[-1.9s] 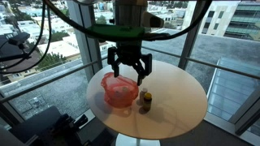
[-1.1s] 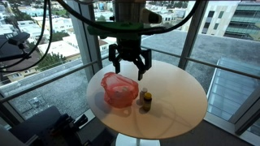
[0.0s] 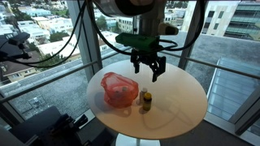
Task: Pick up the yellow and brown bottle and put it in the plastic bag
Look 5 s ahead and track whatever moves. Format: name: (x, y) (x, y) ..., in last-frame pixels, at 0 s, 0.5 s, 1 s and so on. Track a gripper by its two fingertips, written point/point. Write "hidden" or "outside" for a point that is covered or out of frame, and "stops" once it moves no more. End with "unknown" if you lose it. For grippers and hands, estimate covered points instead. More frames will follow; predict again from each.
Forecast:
yellow and brown bottle: (147, 102) (147, 102) (147, 102) (147, 102) (147, 102) (147, 102) (147, 102) (147, 102) (148, 102) (149, 98) (149, 87)
gripper: (153, 81)/(137, 73) (154, 83)/(139, 75) (156, 91)/(141, 82) (153, 94)/(140, 85) (154, 95)/(141, 87) (157, 94)/(144, 87) (155, 97)/(143, 90) (156, 99)/(144, 92) (154, 99)/(147, 95) (154, 97)/(148, 93) (156, 83)/(149, 80)

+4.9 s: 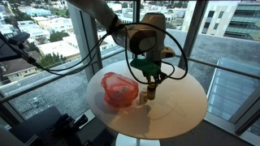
yellow and brown bottle: (151, 91) (144, 78) (134, 69) (123, 69) (118, 72) (118, 72) (117, 73) (118, 76) (120, 81) (121, 84) (121, 86)
gripper: (156, 87)/(149, 84) (151, 71)/(145, 69) (138, 63)/(131, 61) (127, 63)/(120, 61) (122, 68)/(115, 66) (121, 69)/(115, 67) (121, 68)/(114, 67) (122, 71)/(116, 70) (124, 77)/(118, 76) (124, 82)/(118, 80) (125, 83)/(119, 81)

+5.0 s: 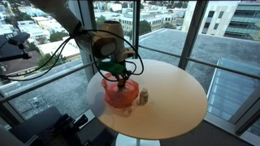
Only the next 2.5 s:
gripper: (125, 83)/(119, 81) (125, 83)/(119, 81) (127, 86)/(115, 82) (126, 86)/(114, 82) (124, 79)/(112, 75) (124, 75)/(111, 71)

